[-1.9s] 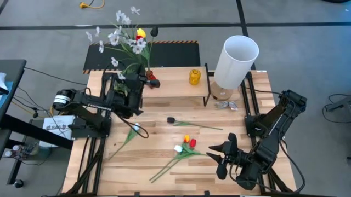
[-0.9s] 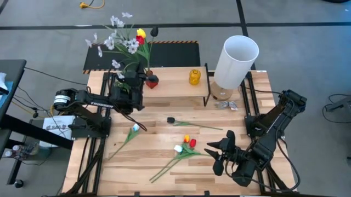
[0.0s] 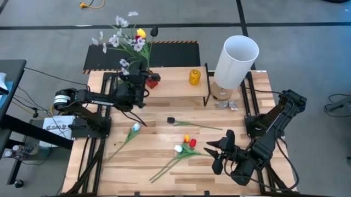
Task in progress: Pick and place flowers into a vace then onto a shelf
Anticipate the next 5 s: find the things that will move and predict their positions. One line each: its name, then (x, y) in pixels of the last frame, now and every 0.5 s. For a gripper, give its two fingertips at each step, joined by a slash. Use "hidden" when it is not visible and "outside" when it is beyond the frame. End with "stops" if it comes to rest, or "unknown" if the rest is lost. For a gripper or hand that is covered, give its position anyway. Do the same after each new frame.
white blossom sprig: (120, 45) (121, 45) (128, 55) (131, 62) (129, 65) stops
robot's left gripper: (143, 60)/(143, 60) (143, 62)/(143, 62) (143, 64)/(146, 64) (141, 67)/(147, 67) (140, 74)/(148, 74) (143, 81)/(151, 82) (147, 100)/(154, 103) (149, 145)/(150, 154) (153, 185)/(149, 191) (143, 158)/(144, 162) (144, 152)/(144, 155)
robot's right gripper: (204, 148)/(206, 143) (204, 148)/(206, 143) (204, 148)/(206, 143) (204, 148)/(206, 143) (204, 149)/(206, 144) (204, 149)/(206, 145) (204, 150)/(206, 145) (205, 154)/(207, 148) (210, 165)/(211, 160) (208, 163)/(211, 160) (204, 154)/(206, 150)

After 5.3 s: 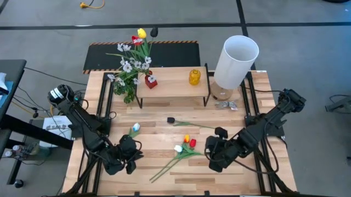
white tulip: (192, 153) (192, 153) (192, 153) (191, 153) (184, 152) (177, 152) (175, 136) (180, 98) (185, 60) (188, 51) (189, 87)
robot's left gripper: (143, 153)/(144, 156) (143, 155)/(143, 157) (139, 153)/(140, 156) (140, 152)/(140, 154) (143, 146)/(144, 149) (144, 145)/(145, 148) (144, 143)/(145, 146) (144, 145)/(145, 147) (145, 138)/(147, 140) stops
robot's right gripper: (205, 152)/(206, 147) (202, 159)/(202, 152) (195, 157)/(197, 149) (194, 157)/(195, 152) (197, 160)/(197, 159) (195, 166)/(195, 166) (167, 123)/(167, 123) (173, 80)/(173, 80) (190, 47)/(190, 47) (185, 47)/(185, 47) (188, 90)/(188, 90)

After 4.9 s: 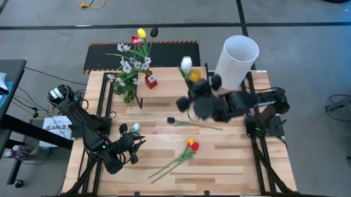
white tulip: (189, 77) (192, 129) (190, 110) (189, 91) (189, 74) (195, 61) (197, 58) (196, 61) (195, 64) (194, 68) (194, 73)
robot's left gripper: (145, 137)/(146, 140) (145, 140)/(146, 143) (145, 144)/(145, 147) (145, 144)/(146, 147) (146, 141)/(147, 144) stops
robot's right gripper: (187, 80)/(187, 80) (191, 133)/(191, 133) (168, 157)/(168, 157) (158, 116)/(159, 116) (188, 75)/(188, 75) (197, 62)/(197, 62) (198, 53)/(198, 53) (192, 55)/(192, 55) (194, 56)/(197, 55) (192, 62)/(200, 61) (188, 75)/(197, 74)

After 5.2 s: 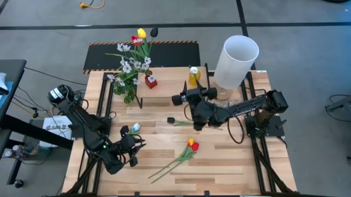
black tulip: (189, 124) (189, 124) (189, 124) (189, 124) (189, 124) (189, 124) (189, 124) (189, 126) (186, 135) (171, 148) (170, 138)
robot's right gripper: (186, 82)/(195, 80) (185, 109)/(192, 105) (179, 126)/(183, 122) (191, 150)/(192, 148) (188, 128)/(189, 126) (187, 130)/(189, 123) (188, 127)/(190, 122) (189, 128)/(189, 126) (187, 133)/(187, 133) (171, 149)/(171, 149) (168, 136)/(168, 136)

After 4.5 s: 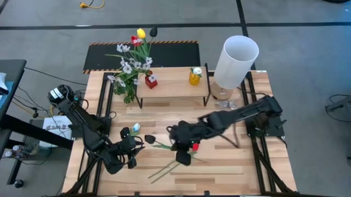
black tulip: (171, 148) (170, 138) (165, 131) (159, 123) (162, 105) (169, 82) (174, 64) (178, 54) (182, 48) (183, 47) (184, 46)
robot's right gripper: (171, 149)/(171, 149) (168, 136)/(168, 136) (169, 159)/(169, 159) (150, 135)/(150, 135) (160, 96)/(160, 96) (168, 76)/(168, 76) (174, 60)/(175, 60) (178, 51)/(178, 51) (182, 45)/(182, 45) stops

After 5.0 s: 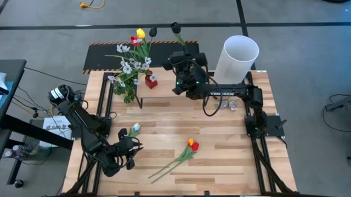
black tulip: (184, 46) (186, 51) (187, 55) (187, 57) (185, 57) stops
robot's left gripper: (143, 145)/(144, 147) (143, 145)/(144, 148) (143, 145)/(143, 148) (143, 145)/(143, 148) (143, 145)/(143, 148) (143, 145)/(143, 148) (143, 145)/(144, 148) (143, 145)/(144, 148) (140, 152)/(141, 154) (137, 157)/(137, 160) (131, 162)/(131, 165)
robot's right gripper: (185, 46)/(185, 46) (188, 48)/(189, 48) (187, 48)/(190, 47) (182, 52)/(191, 51) (176, 64)/(186, 61) (168, 91)/(179, 85) (176, 147)/(185, 137) outside outside (177, 184)/(183, 184) (158, 166)/(161, 167)

